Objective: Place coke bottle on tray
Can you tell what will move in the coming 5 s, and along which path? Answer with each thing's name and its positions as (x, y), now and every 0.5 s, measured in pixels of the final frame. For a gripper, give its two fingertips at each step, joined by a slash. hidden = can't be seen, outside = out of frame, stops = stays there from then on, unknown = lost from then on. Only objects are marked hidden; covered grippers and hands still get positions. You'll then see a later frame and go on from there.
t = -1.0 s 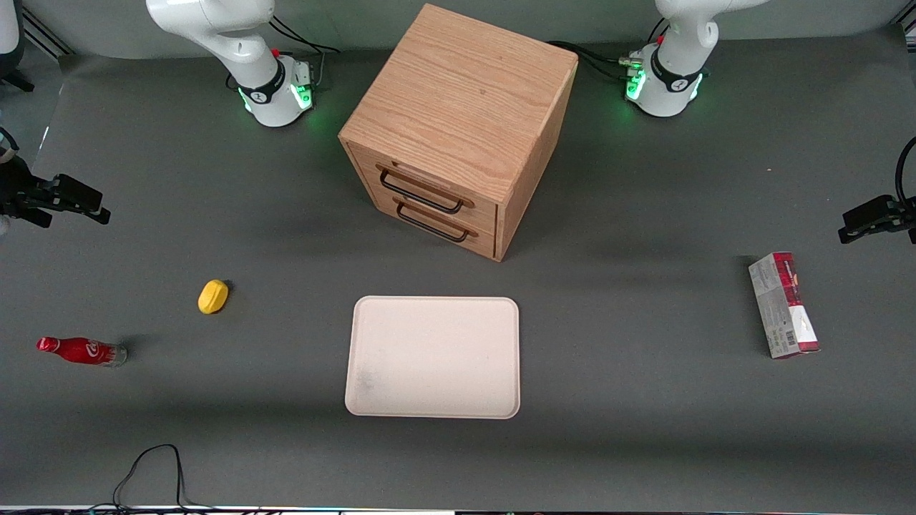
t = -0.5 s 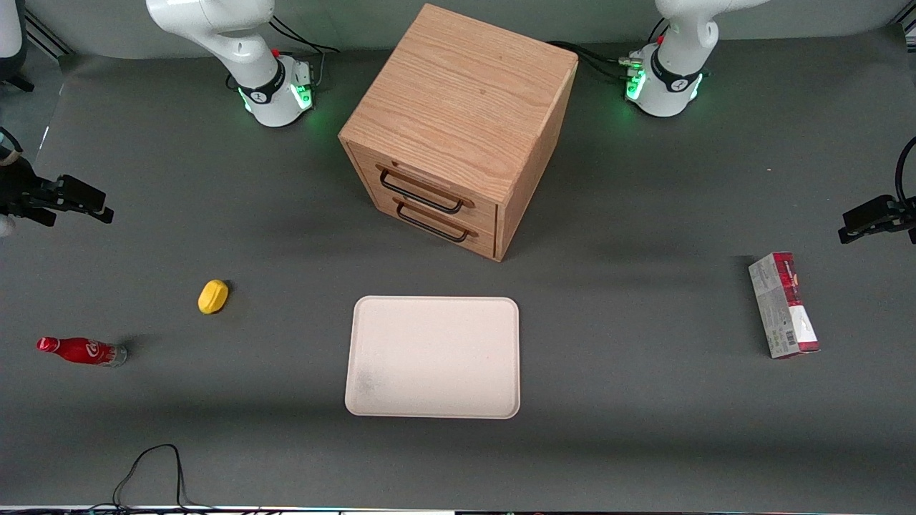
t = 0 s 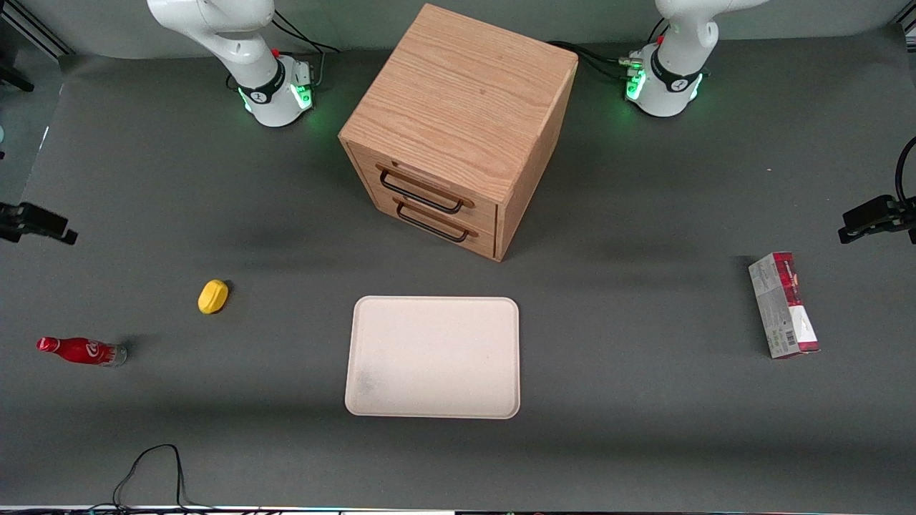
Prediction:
red coke bottle: (86, 351) (86, 351) (86, 351) (86, 351) (86, 351) (88, 352) (90, 353) (93, 355) (133, 345) (210, 346) (313, 379)
gripper: (25, 237)/(75, 239) outside/(45, 305) (7, 332)/(52, 327) (28, 347)/(69, 344) (38, 351)/(77, 348) (51, 352)/(71, 350) (55, 352)/(69, 351) (59, 358)/(74, 357) (52, 335)/(68, 337) (177, 338)/(193, 344) (293, 375)/(308, 381)

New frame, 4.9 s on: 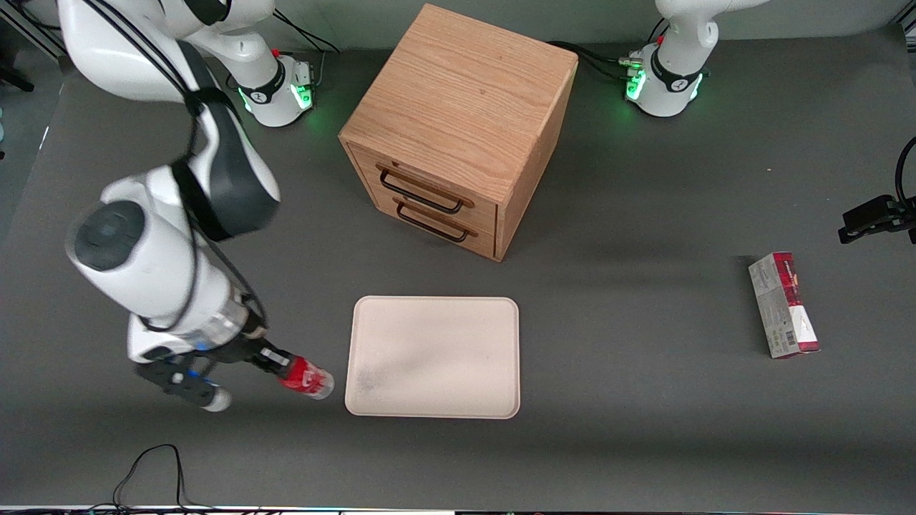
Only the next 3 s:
red coke bottle: (302, 375) (338, 389) (347, 385) (355, 382) stops
gripper: (272, 368)/(287, 375) (315, 383)/(329, 389) (335, 379)/(349, 384) (332, 375)/(357, 383) (306, 372)/(349, 386) (178, 335)/(230, 339) (100, 250)/(152, 248)

